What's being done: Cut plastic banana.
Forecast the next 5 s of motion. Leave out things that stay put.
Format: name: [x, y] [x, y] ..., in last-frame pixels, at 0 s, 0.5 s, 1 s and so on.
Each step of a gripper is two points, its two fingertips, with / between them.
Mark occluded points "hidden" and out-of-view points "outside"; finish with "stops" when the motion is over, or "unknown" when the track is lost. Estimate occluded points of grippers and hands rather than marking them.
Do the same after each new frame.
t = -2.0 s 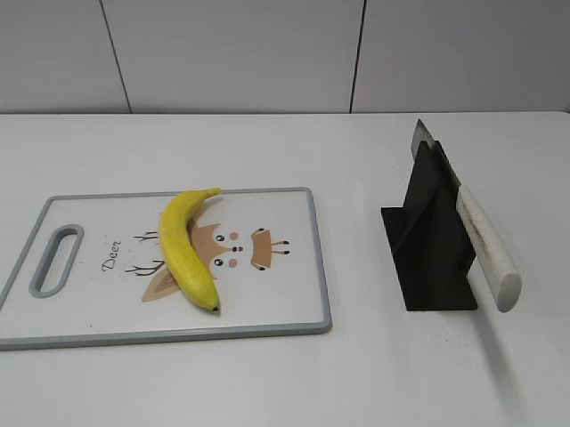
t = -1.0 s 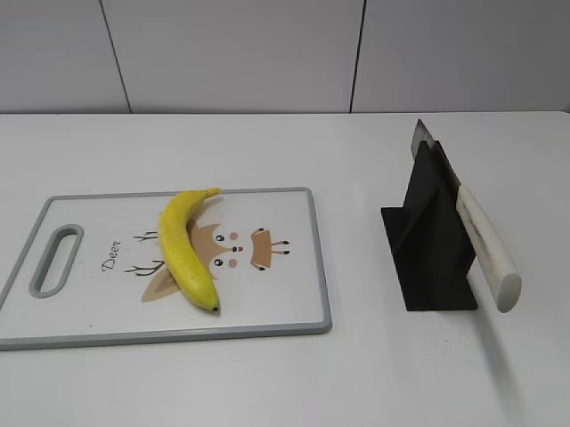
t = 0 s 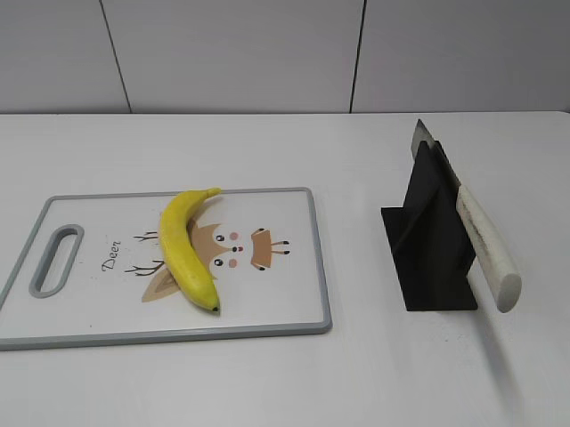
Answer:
white-handled knife: [467, 213] [467, 213] [467, 213] [467, 213] [467, 213] [467, 213] [467, 213] [467, 213] [467, 213] [470, 213] [482, 203]
robot's right gripper: outside outside outside outside outside outside [539, 192]/outside [467, 233]/[527, 226] [444, 268]/[499, 261] [469, 268]/[488, 265] [481, 245]/[501, 243]

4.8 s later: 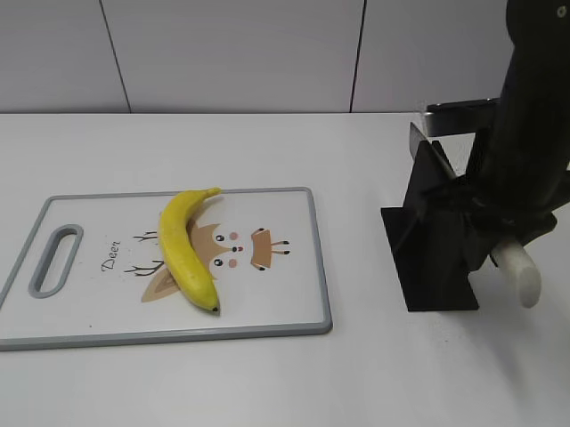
white-handled knife: [473, 212] [501, 184] [501, 127] [429, 65] [354, 57] [283, 80] [243, 111] [224, 134] [208, 141] [201, 147] [201, 149]
robot's left gripper: outside outside outside outside outside outside [52, 81]/[56, 130] [96, 114]/[93, 158] [109, 135]/[108, 158] [114, 149]/[113, 165] [115, 153]/[115, 164]
robot's right gripper: [475, 258]/[495, 255] [503, 219]/[525, 216] [520, 140]/[542, 134] [465, 79]/[477, 66] [392, 99]/[399, 85] [341, 95]/[343, 82] [300, 128]/[299, 115] [279, 148]/[278, 136] [271, 151]/[270, 139] [263, 156]/[262, 145] [268, 158]/[266, 146]

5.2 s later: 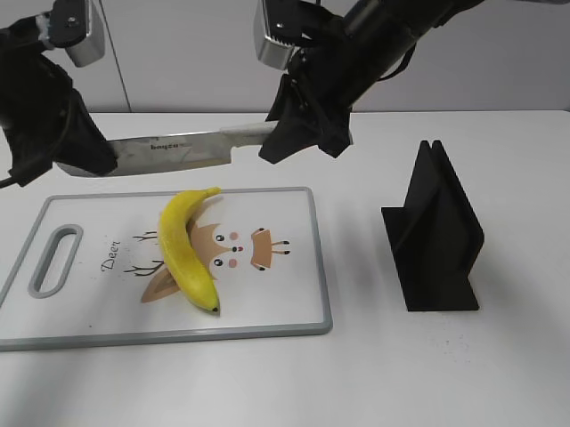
white-handled knife: [201, 149] [204, 167] [213, 206] [216, 219] [216, 218] [214, 184] [228, 165] [257, 129] [328, 65] [440, 33] [495, 129]
robot's left gripper: [115, 157]/[115, 163] [118, 183]/[118, 183] [133, 228]/[133, 228] [140, 244]/[140, 245] [140, 244]/[140, 245] [132, 200]/[132, 201] [121, 143]/[126, 181] [65, 72]/[98, 115] outside outside outside
robot's right gripper: [267, 157]/[266, 146] [269, 175]/[268, 164] [274, 213]/[274, 203] [278, 226]/[278, 216] [278, 225]/[277, 216] [281, 186]/[280, 175] [295, 165]/[294, 153] [306, 144]/[308, 133] [353, 73]/[366, 67] [455, 49]/[475, 46] [493, 152]/[515, 152]

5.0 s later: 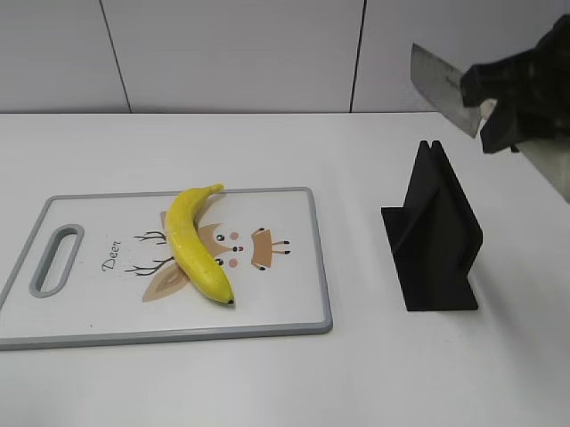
white-handled knife: [495, 126] [493, 156] [490, 173] [483, 184] [475, 197] [467, 210] stops
robot's right gripper: [494, 146]/[516, 145] [489, 172]/[510, 172] [487, 186]/[508, 187] [472, 214]/[492, 213] [455, 223]/[492, 223] [441, 219]/[510, 213] [521, 206]/outside outside outside stops

